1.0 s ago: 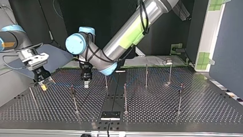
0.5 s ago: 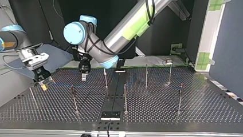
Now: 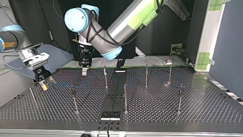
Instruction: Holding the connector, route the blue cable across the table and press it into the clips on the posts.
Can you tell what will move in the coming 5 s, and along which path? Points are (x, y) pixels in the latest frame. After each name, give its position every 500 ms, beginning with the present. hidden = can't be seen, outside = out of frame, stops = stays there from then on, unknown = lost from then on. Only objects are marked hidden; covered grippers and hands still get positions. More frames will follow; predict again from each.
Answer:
robot's left gripper: (84, 72) (85, 71) (90, 70) (102, 65) (106, 58) (112, 51) (119, 43) (126, 35) (131, 28) stops

